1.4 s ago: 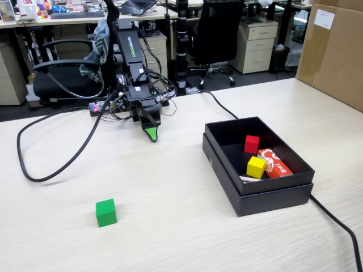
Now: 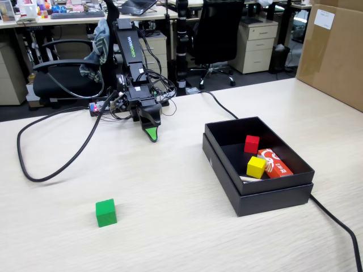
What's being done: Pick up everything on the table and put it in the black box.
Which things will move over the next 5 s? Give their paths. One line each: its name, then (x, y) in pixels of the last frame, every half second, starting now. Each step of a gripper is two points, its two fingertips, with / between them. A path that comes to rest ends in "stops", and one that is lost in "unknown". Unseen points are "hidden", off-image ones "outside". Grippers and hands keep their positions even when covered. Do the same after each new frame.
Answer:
green cube: (106, 212) (106, 212) (106, 212) (106, 212) (106, 212) (106, 212) (106, 212) (106, 212) (106, 208) (113, 179) (143, 153)
black robot gripper: (154, 141)/(155, 140) (154, 141)/(155, 140) (154, 141)/(155, 140) (153, 138)/(155, 136) (146, 130)/(152, 127) (127, 157)/(130, 161) (109, 184)/(108, 196) (105, 202)/(102, 216) (105, 204)/(103, 217) (113, 179)/(111, 190) (142, 156)/(143, 164)

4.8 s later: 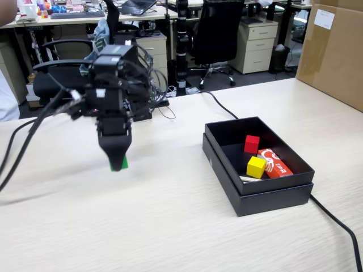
green cube: (118, 159) (180, 145) (229, 138) (226, 150) (227, 151) stops
black robot gripper: (118, 161)/(117, 171) (177, 148)/(182, 155) (224, 141)/(234, 145) (221, 151)/(233, 156) (215, 140)/(236, 142) (183, 108)/(198, 96) (158, 118)/(166, 109) (152, 127)/(157, 121) (151, 136)/(153, 133) (150, 143)/(150, 142) (150, 143)/(150, 142)

